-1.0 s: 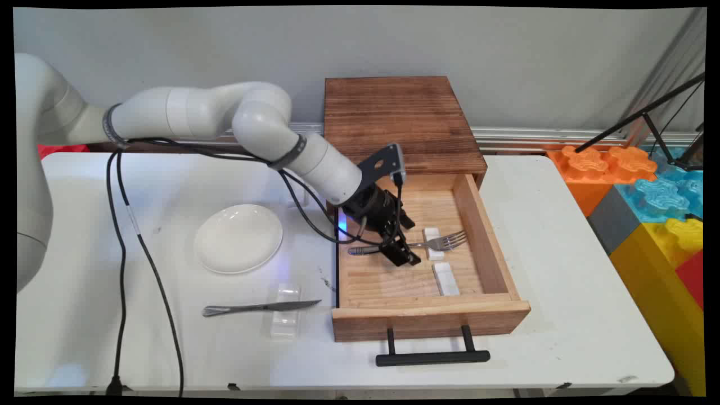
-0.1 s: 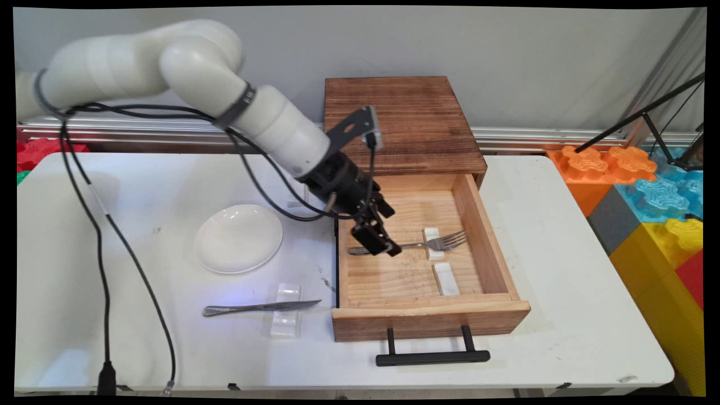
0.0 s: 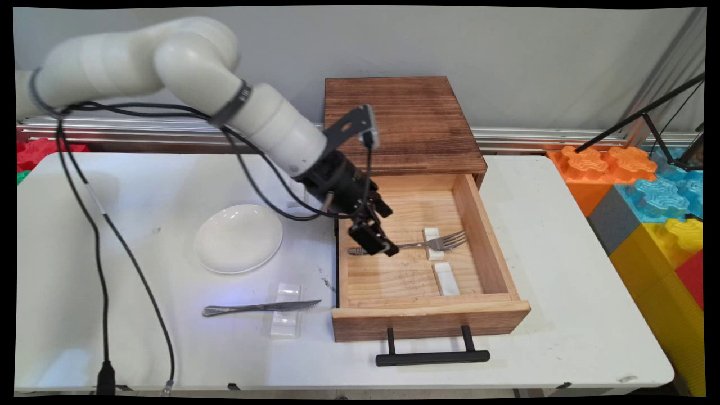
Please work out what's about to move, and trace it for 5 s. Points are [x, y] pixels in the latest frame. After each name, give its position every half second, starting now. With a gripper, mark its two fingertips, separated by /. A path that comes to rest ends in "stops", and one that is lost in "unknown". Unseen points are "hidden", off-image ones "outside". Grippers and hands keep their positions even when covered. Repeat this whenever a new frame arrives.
silver table knife: [261, 307] [261, 307] [261, 307] [261, 307] [261, 307] [261, 307] [261, 307] [261, 307] [259, 301] [255, 287] [251, 273]
black robot gripper: [397, 250]/[390, 213] [349, 256]/[347, 214] [306, 276]/[309, 231] [284, 302]/[290, 255] [263, 326]/[272, 278] [261, 330]/[270, 282] [261, 330]/[269, 283] [263, 323]/[268, 293] [264, 308]/[266, 299] [260, 294]/[261, 285] [255, 279]/[257, 270]

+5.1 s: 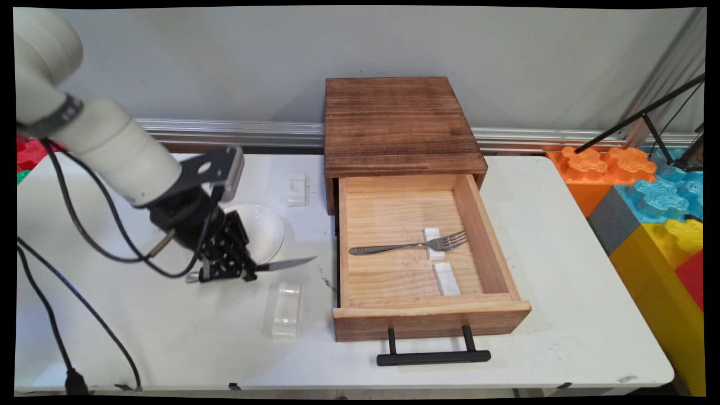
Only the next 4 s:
silver table knife: [250, 269] [296, 251] [343, 235] [398, 231] [407, 244] [417, 257] [423, 269] [419, 275] [416, 279]
black robot gripper: [254, 276]/[255, 267] [299, 259]/[299, 250] [345, 244]/[344, 235] [401, 240]/[399, 231] [411, 253]/[409, 244] [420, 265]/[418, 256] [427, 276]/[424, 267] [423, 282]/[421, 273] [421, 286]/[419, 277]

